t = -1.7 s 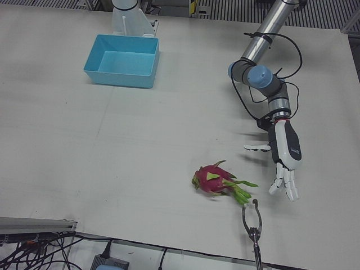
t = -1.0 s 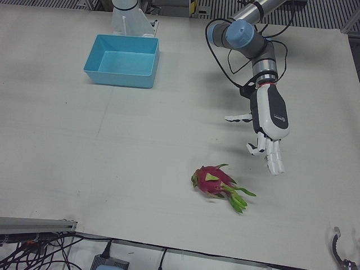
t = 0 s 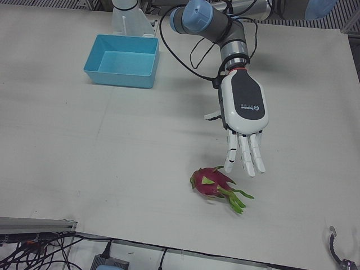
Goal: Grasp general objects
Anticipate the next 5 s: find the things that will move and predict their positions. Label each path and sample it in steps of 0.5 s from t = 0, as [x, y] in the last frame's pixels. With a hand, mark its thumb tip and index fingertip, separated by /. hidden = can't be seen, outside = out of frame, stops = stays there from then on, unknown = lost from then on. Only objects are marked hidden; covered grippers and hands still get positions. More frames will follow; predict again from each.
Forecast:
five-fingered robot hand: [205, 117]/[227, 171] [198, 118]/[214, 171] [193, 121]/[203, 174] [199, 137]/[201, 191] [204, 153]/[199, 205] [209, 159]/[205, 199] [210, 161]/[204, 201] [209, 162]/[201, 208] [210, 164]/[201, 213] [213, 166]/[204, 214] [209, 166]/[202, 208]

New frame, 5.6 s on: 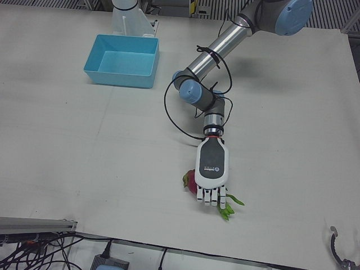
pink dragon fruit: [206, 187] [195, 182] [184, 178] [173, 174] [144, 144] [114, 113] [101, 82] [91, 52] [104, 42] [116, 32] [125, 27]
five-fingered robot hand: [206, 167]/[200, 201] [194, 161]/[189, 197] [182, 155]/[178, 193] [171, 149]/[167, 190] [152, 120]/[134, 154] [133, 92]/[101, 119] [124, 66]/[87, 86] [117, 41]/[77, 55] [128, 34]/[89, 42] [140, 27]/[101, 29] [148, 24]/[110, 21]

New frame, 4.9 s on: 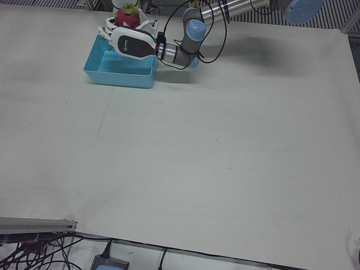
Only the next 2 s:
pink dragon fruit: [125, 25] [125, 30] [125, 36] hidden hidden
five-fingered robot hand: [148, 22]/[110, 19] [149, 28]/[110, 25] [150, 34]/[109, 32] [149, 33]/[104, 30] [147, 30]/[95, 26]

